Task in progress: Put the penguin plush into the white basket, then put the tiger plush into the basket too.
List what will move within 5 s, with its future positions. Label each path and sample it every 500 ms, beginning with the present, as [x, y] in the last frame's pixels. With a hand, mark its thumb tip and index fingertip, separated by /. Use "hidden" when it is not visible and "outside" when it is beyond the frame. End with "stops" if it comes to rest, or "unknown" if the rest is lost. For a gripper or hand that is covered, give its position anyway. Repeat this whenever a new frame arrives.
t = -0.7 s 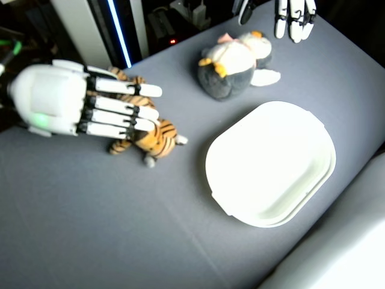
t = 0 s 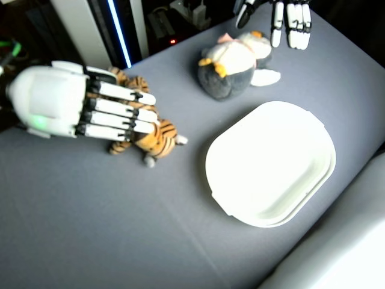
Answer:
grey and white penguin plush: [235, 64] [237, 63] [240, 63] [242, 62] [265, 50] [273, 57] [282, 76] [293, 99] [299, 114] [303, 116] [303, 116]
left robot hand: [122, 85] [122, 87] [122, 88] [122, 90] [122, 90] [122, 91] [123, 92] [124, 94] [123, 93] [122, 81] [122, 73]
right robot hand: [238, 27]/[275, 46] [242, 29]/[271, 51] [245, 32]/[268, 56] [249, 34]/[264, 61] [273, 22]/[293, 43] [281, 26]/[304, 47] [288, 42]/[313, 64] [294, 64]/[324, 87] [290, 76]/[330, 98] [280, 55]/[325, 62] [266, 32]/[308, 26]

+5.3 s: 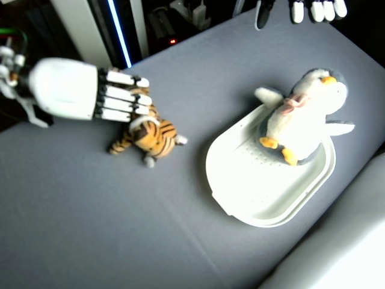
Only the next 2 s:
orange striped tiger plush: [140, 118] [148, 118] [146, 123] [189, 145] [258, 169]
left robot hand: [123, 81] [132, 90] [134, 92] [181, 101] [254, 113]
right robot hand: [259, 29]/[297, 23] [254, 30]/[291, 27] [254, 29]/[289, 28] [256, 32]/[289, 35] [253, 39]/[284, 45]

